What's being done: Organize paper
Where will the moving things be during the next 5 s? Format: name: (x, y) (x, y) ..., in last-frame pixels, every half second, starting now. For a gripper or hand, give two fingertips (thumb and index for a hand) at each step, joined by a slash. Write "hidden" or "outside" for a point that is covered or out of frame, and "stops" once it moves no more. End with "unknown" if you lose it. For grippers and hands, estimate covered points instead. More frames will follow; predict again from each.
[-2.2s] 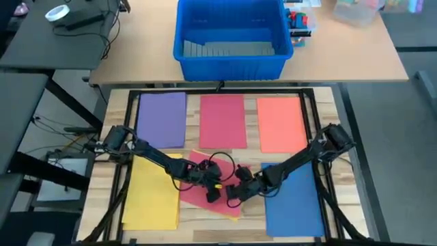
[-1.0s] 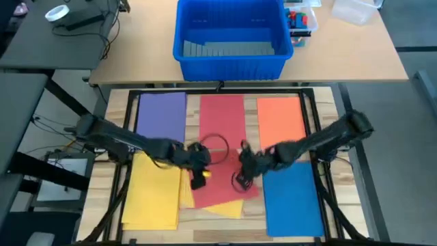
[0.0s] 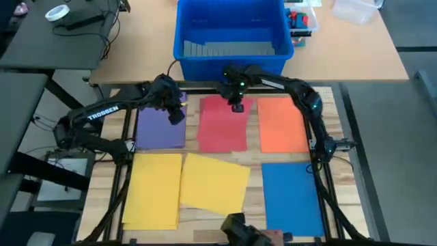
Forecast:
left gripper: (180, 105)/(180, 103) (182, 103)/(182, 100) (186, 105)/(186, 102) (186, 103)/(186, 100) (192, 105)/(192, 103) (201, 112)/(201, 110) (206, 116)/(206, 114) (206, 116)/(206, 114) (205, 117)/(205, 115) (205, 126)/(205, 124) (206, 133)/(206, 131)
right gripper: (229, 104)/(229, 101) (226, 104)/(226, 101) (223, 102)/(223, 99) (225, 97)/(225, 94) (226, 83)/(222, 77) (238, 93)/(234, 87) (240, 101)/(238, 97) (239, 102)/(237, 99) (240, 101)/(238, 98) (241, 114)/(238, 112) (241, 120)/(239, 117)
operator's hand: (260, 234)/(266, 230) (253, 226)/(262, 221) (255, 228)/(263, 224) (256, 223)/(264, 219) (281, 234)/(285, 230) (287, 238)/(291, 234) (285, 240)/(289, 236) (283, 240)/(287, 236) (288, 236)/(292, 232) outside outside

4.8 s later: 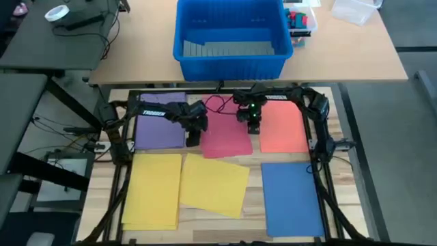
left gripper: (206, 132)/(206, 130) (207, 134)/(207, 132) (206, 131)/(206, 129) (196, 113)/(196, 110) (186, 115)/(186, 113) (188, 118)/(188, 115) (189, 118)/(189, 115) (193, 126)/(193, 123) stops
right gripper: (241, 122)/(238, 120) (242, 117)/(239, 114) (241, 113)/(238, 110) (234, 114)/(232, 111) (226, 121)/(224, 118) (224, 131)/(222, 128) (226, 135)/(223, 132) (232, 157)/(225, 147) (233, 162)/(228, 152) (229, 153)/(228, 150) (227, 147)/(226, 144)

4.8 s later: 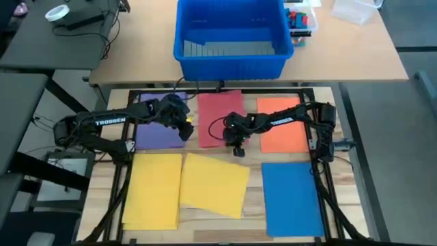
yellow paper sheet: (214, 185) (214, 185) (214, 185) (213, 186) (214, 186) (216, 187) (217, 189) (218, 190) (216, 188) (209, 184) (189, 180)
left gripper: (193, 127)/(193, 125) (193, 127)/(193, 125) (197, 147)/(197, 144) (201, 167)/(201, 164) (204, 179)/(204, 176) (207, 179)/(207, 176) (209, 179)/(209, 177) (208, 179)/(208, 177) (198, 173)/(198, 170) (179, 158)/(179, 155) (160, 146)/(160, 143)
right gripper: (227, 146)/(226, 143) (227, 148)/(225, 145) (234, 156)/(232, 151) (241, 164)/(238, 157) (243, 171)/(241, 164) (239, 176)/(237, 171) (234, 181)/(233, 178) (233, 185)/(231, 183) (230, 187)/(229, 184) (217, 185)/(217, 183) (191, 185)/(190, 182)

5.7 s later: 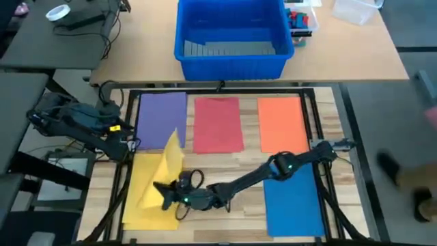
yellow paper sheet: (163, 174) (152, 182) (153, 182) (155, 187) stops
left gripper: (133, 129)/(133, 126) (132, 133)/(132, 130) (132, 133)/(132, 130) (132, 133)/(132, 130) (132, 133)/(132, 130) (132, 133)/(132, 130) (132, 133)/(132, 130) (132, 133)/(132, 130) (143, 136)/(143, 133) (160, 141)/(160, 138) (164, 143)/(164, 141)
right gripper: (154, 184)/(154, 182) (159, 194)/(159, 192) (159, 194)/(159, 192) (157, 206)/(157, 204) (167, 214)/(166, 211) (170, 213)/(168, 210) (174, 215)/(172, 212) (178, 211)/(175, 207) (184, 192)/(182, 188) (192, 162)/(190, 160) (235, 125)/(234, 123)

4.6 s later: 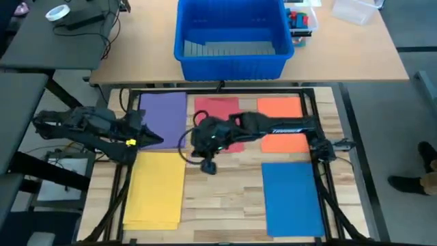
left gripper: (163, 141)/(163, 139) (164, 143)/(164, 141) (169, 143)/(169, 141) (169, 143)/(169, 141) (169, 145)/(169, 143) (170, 146)/(170, 144) (170, 150)/(170, 148) (170, 155)/(170, 152) stops
right gripper: (194, 156)/(192, 154) (245, 118)/(244, 115) (270, 119)/(270, 117) (267, 137)/(267, 135) (271, 139)/(271, 137) (272, 135)/(272, 133) stops

